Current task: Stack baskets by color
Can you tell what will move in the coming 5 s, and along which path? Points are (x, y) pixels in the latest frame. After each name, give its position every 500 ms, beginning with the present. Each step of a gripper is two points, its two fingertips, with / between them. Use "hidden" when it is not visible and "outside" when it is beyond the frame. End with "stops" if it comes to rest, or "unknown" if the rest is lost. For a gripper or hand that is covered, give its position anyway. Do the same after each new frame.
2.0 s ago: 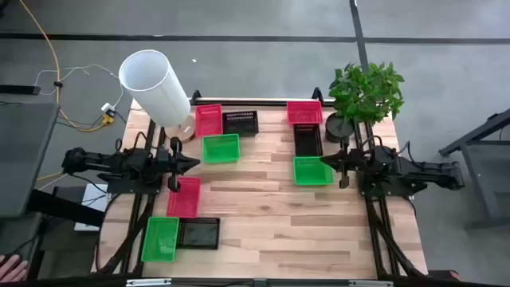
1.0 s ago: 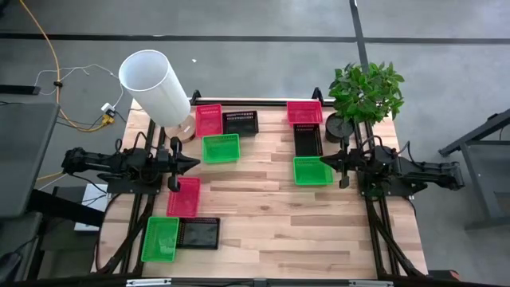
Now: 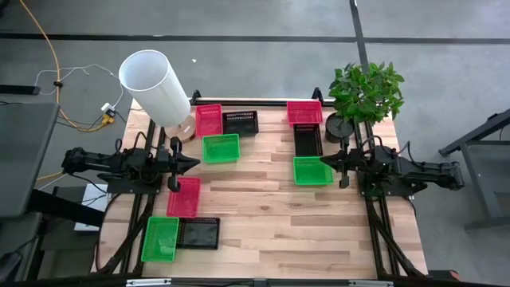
robot's right gripper: (319, 159)/(319, 159) (319, 159)/(319, 159) (319, 159)/(319, 159) (319, 159)/(319, 159) (319, 159)/(319, 159) (319, 159)/(319, 159) (319, 159)/(319, 159) (319, 159)/(319, 159) (319, 159)/(319, 159) (334, 157)/(334, 157) (308, 174)/(307, 165)

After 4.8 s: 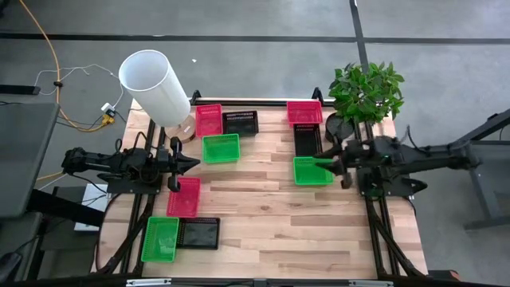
green plastic basket: (312, 171) (312, 171) (312, 171) (312, 170) (278, 168) (234, 146) (219, 141) (225, 141) (229, 144) stops
robot's right gripper: (313, 165)/(312, 158) (310, 181)/(311, 172) (310, 187)/(310, 178) (311, 188)/(311, 179) (280, 181)/(280, 181) (233, 159)/(233, 159) (218, 152)/(218, 152) (227, 152)/(227, 152) (231, 156)/(230, 155) (234, 161)/(231, 150) (246, 157)/(244, 144)

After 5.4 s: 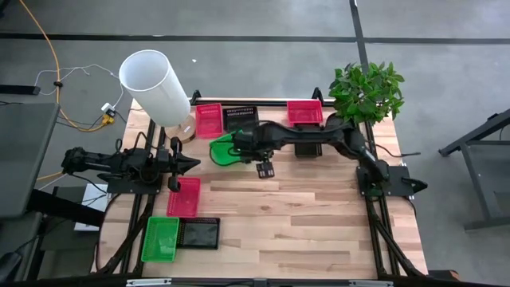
robot's left gripper: (200, 162)/(200, 162) (200, 162)/(200, 162) (200, 162)/(200, 162) (196, 158)/(196, 158) (205, 151)/(205, 158) (211, 159)/(211, 168) (183, 204)/(182, 212) (161, 215)/(160, 224) (161, 214)/(160, 223) (162, 214)/(161, 220) (152, 219)/(152, 219)
robot's right gripper: (263, 165)/(261, 153) (260, 177)/(260, 164) (259, 176)/(259, 162) (258, 176)/(259, 161) (272, 169)/(272, 157) (300, 158)/(300, 158) stops

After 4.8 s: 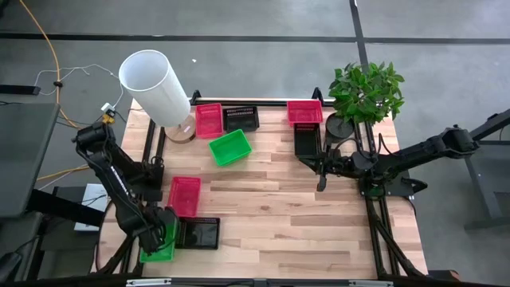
green plastic basket: (158, 238) (163, 236) (222, 171) (225, 162) (228, 154) (229, 150) stops
robot's left gripper: (156, 217)/(156, 218) (157, 214)/(157, 214) (205, 163)/(205, 163) (218, 157)/(218, 157) (214, 155)/(214, 155) (215, 157)/(215, 157) (214, 157)/(218, 158) (218, 154)/(227, 157) (208, 158)/(218, 159) (230, 150)/(237, 155) (246, 147)/(246, 147)

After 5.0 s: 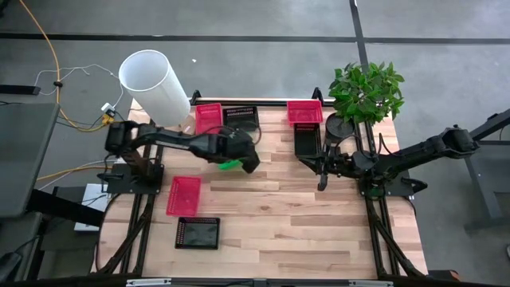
robot's left gripper: (246, 147)/(246, 147) (246, 149)/(246, 149) (248, 151)/(248, 151) (248, 160)/(248, 160) (246, 145)/(246, 145) (224, 156)/(224, 156) (217, 160)/(217, 160) (217, 161)/(217, 161) (216, 165)/(216, 165) stops

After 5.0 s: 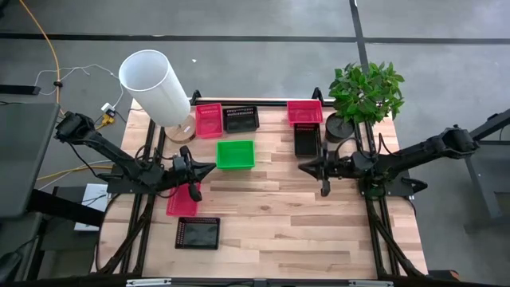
robot's right gripper: (298, 167)/(298, 167) (298, 172)/(298, 172) (282, 173)/(282, 171) (301, 166)/(306, 155) (303, 164)/(307, 154) (304, 160)/(305, 159) (303, 164)/(303, 164) (282, 175)/(282, 175) (276, 182)/(276, 182) stops

